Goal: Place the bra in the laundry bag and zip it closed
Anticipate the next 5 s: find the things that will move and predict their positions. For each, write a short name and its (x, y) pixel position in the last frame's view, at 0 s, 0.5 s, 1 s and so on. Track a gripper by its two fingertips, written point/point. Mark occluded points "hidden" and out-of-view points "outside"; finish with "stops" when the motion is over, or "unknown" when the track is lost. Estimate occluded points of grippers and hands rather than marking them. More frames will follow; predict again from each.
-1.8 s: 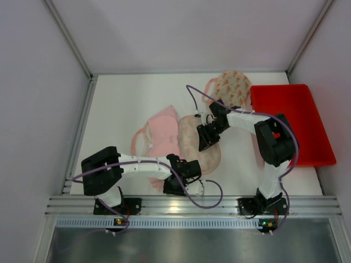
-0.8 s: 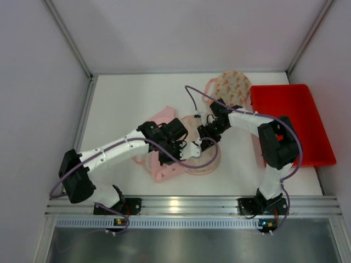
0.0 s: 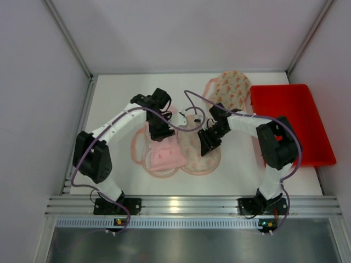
robot's left gripper: (160, 132)/(161, 141) (157, 160)/(157, 170) (154, 164)/(154, 172) (150, 169)/(150, 169) (155, 148)/(155, 158) (151, 102)/(157, 105) (152, 111)/(158, 109) (153, 118)/(157, 115) (158, 113)/(158, 113) (155, 118)/(155, 118) (157, 121)/(157, 121)
robot's right gripper: (202, 155)/(205, 154) (202, 157)/(205, 155) (203, 157)/(206, 156) (205, 158)/(207, 157) (205, 159)/(208, 157) (190, 130)/(194, 126) (181, 108)/(187, 108) (178, 110)/(184, 112) (177, 110)/(178, 111) (178, 113)/(183, 113) (173, 109)/(178, 110)

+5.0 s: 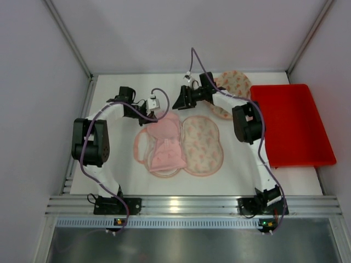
robot's left gripper: (158, 121)/(158, 121) (160, 122)/(160, 122) (160, 124)/(160, 124) (154, 116)/(155, 122) (150, 110)/(153, 111) (155, 111)/(158, 109) (164, 124)/(166, 124) (164, 128)/(167, 127) (151, 104)/(159, 108) (122, 107)/(137, 108) (120, 109)/(135, 109)
robot's right gripper: (172, 109)/(177, 110) (167, 109)/(171, 112) (164, 112)/(165, 113) (166, 114)/(166, 114) (168, 125)/(168, 124) (168, 132)/(168, 128) (169, 133)/(170, 126) (173, 130)/(176, 118) (201, 116)/(210, 109) (217, 147)/(227, 145) (219, 148)/(219, 148)

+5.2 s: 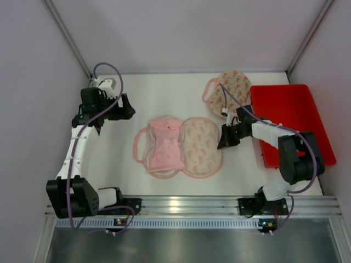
pink bra: (166, 145) (180, 145) (180, 145) (179, 145) (178, 145) (178, 145) (177, 145) (176, 144) (174, 144) stops
tulip-print mesh laundry bag: (182, 147) (189, 139) (182, 142) (178, 144) (177, 144) (177, 144) (176, 144) (174, 143) (173, 143) stops
robot's left gripper: (119, 111)/(134, 111) (122, 116)/(136, 116) (134, 132)/(144, 130) (149, 136)/(157, 131) (163, 137)/(169, 134) (165, 136)/(169, 135) (163, 138)/(167, 138) (164, 141)/(164, 141) (161, 141)/(161, 141) (162, 140)/(162, 140) (155, 137)/(155, 137)
robot's right gripper: (218, 148)/(218, 148) (215, 124)/(215, 124) (179, 139)/(179, 139) (167, 143)/(167, 143) (165, 143)/(169, 141) (198, 133)/(202, 133) (200, 143)/(204, 145) (198, 143)/(202, 145) (194, 137)/(197, 139) (187, 138)/(188, 140) (190, 139)/(190, 139)

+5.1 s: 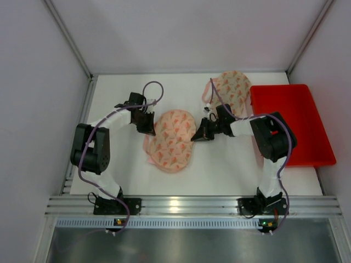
pink bra: (172, 142) (171, 142) (171, 142) (168, 138) (167, 135) (167, 135) (167, 137) (167, 138) (167, 138) (166, 138) (163, 138)
tulip-print mesh laundry bag: (171, 141) (170, 141) (170, 141) (168, 137) (167, 133) (167, 134) (167, 136) (166, 137) (166, 137) (165, 137) (163, 137)
robot's left gripper: (154, 135)/(154, 135) (156, 136)/(156, 136) (156, 136)/(156, 136) (152, 131)/(156, 131) (147, 108)/(157, 122) (185, 155)/(178, 168) (188, 154)/(180, 165) (185, 156)/(177, 165) (184, 158)/(179, 164) (178, 165)/(178, 165) (176, 173)/(176, 173)
robot's right gripper: (192, 140)/(192, 140) (190, 142)/(195, 144) (184, 149)/(187, 152) (181, 145)/(181, 145) (180, 143)/(180, 143) (181, 145)/(182, 145) (180, 146)/(180, 147) (179, 147)/(179, 147) (179, 147)/(179, 147) (179, 145)/(180, 145) (178, 142)/(181, 144)

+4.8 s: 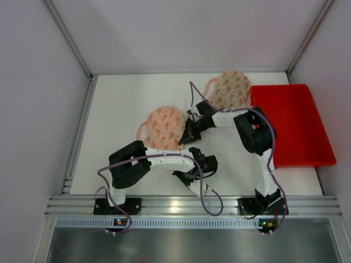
pink bra: (164, 138) (162, 137) (162, 137) (159, 142) (156, 147) (154, 152) (152, 157) (154, 160) (156, 158) (158, 158) (163, 155)
tulip-print mesh laundry bag: (163, 137) (162, 136) (161, 136) (158, 141) (155, 147) (153, 152) (152, 158) (154, 161) (156, 157) (158, 157) (163, 154)
robot's left gripper: (176, 173)/(176, 173) (180, 166)/(180, 166) (182, 164)/(182, 164) (177, 173)/(177, 173) (182, 168)/(182, 168) (185, 163)/(185, 163) (175, 174)/(175, 174) (176, 173)/(176, 173) (185, 157)/(185, 157) (179, 170)/(179, 170) (178, 174)/(178, 174)
robot's right gripper: (180, 144)/(180, 144) (183, 144)/(191, 149) (181, 154)/(181, 154) (181, 143)/(181, 143) (185, 144)/(192, 148) (182, 151)/(182, 151) (184, 146)/(184, 147) (185, 140)/(191, 144) (183, 147)/(187, 150) (183, 140)/(183, 140) (184, 135)/(190, 139)

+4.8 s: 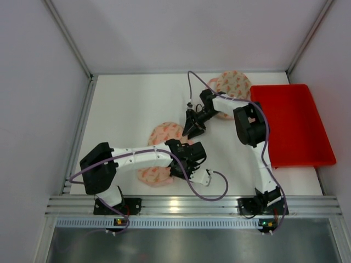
pink bra: (163, 156) (163, 153) (162, 152) (162, 163) (172, 152) (181, 145) (179, 148) (174, 149) (166, 149) (166, 146) (165, 144)
tulip-print mesh laundry bag: (163, 155) (163, 152) (162, 151) (162, 161) (173, 151) (181, 143) (180, 147) (175, 148) (166, 147) (166, 145) (165, 142)
robot's left gripper: (178, 175)/(178, 175) (181, 166)/(181, 166) (183, 166)/(183, 166) (171, 190)/(171, 190) (180, 167)/(180, 167) (183, 158)/(183, 158) (178, 165)/(178, 165) (181, 165)/(181, 165) (182, 171)/(182, 171) (186, 157)/(186, 157) (186, 158)/(186, 158)
robot's right gripper: (183, 136)/(188, 139) (187, 139)/(192, 143) (180, 150)/(180, 150) (182, 138)/(182, 138) (188, 134)/(196, 140) (200, 125)/(208, 132) (207, 132)/(215, 139) (203, 141)/(204, 142) (182, 113)/(189, 117) (188, 130)/(195, 136) (180, 144)/(180, 145)

